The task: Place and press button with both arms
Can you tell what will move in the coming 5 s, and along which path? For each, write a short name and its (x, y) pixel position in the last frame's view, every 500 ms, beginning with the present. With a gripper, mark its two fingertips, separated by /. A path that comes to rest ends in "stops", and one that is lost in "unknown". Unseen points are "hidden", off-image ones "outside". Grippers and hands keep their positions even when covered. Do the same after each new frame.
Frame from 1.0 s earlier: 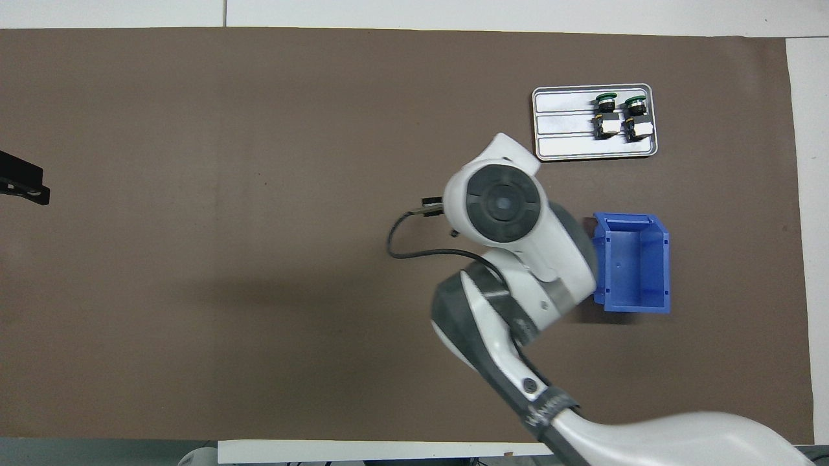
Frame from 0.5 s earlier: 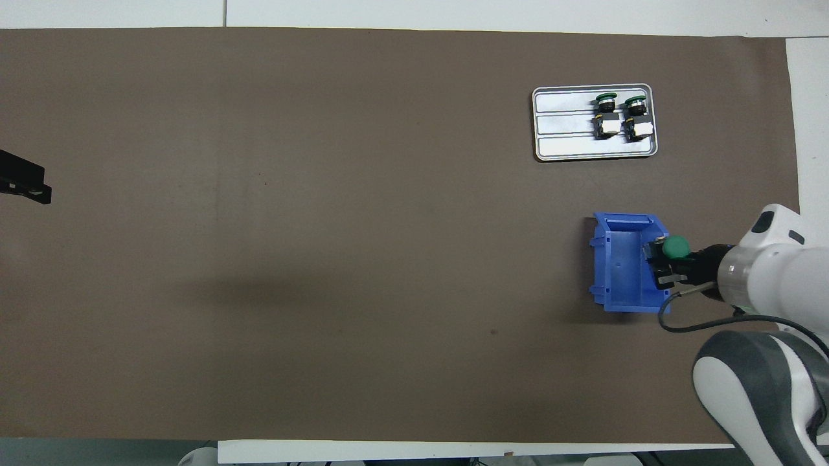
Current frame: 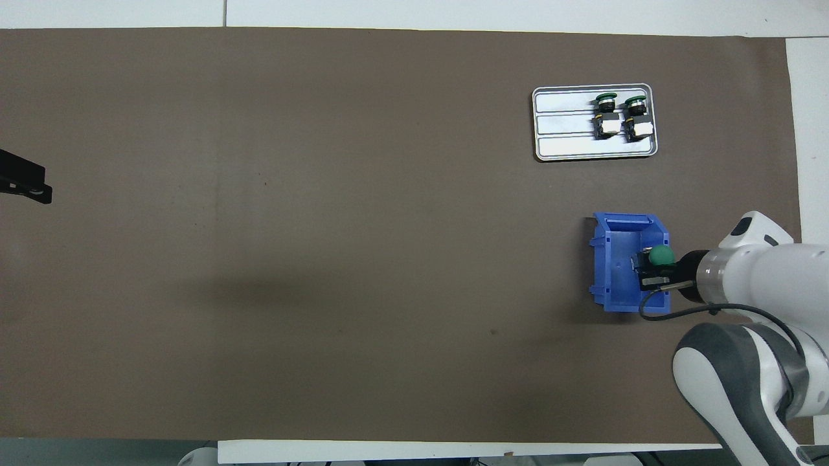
green push button: (658, 255) (643, 252) (634, 251) (631, 255) stops
robot's right gripper: (655, 271)/(638, 274) (639, 267)/(623, 270) (634, 267)/(618, 269) (638, 266)/(615, 270) (658, 258)/(630, 262) (773, 229)/(709, 235) outside/(764, 194) outside/(787, 192) outside/(773, 187) stops

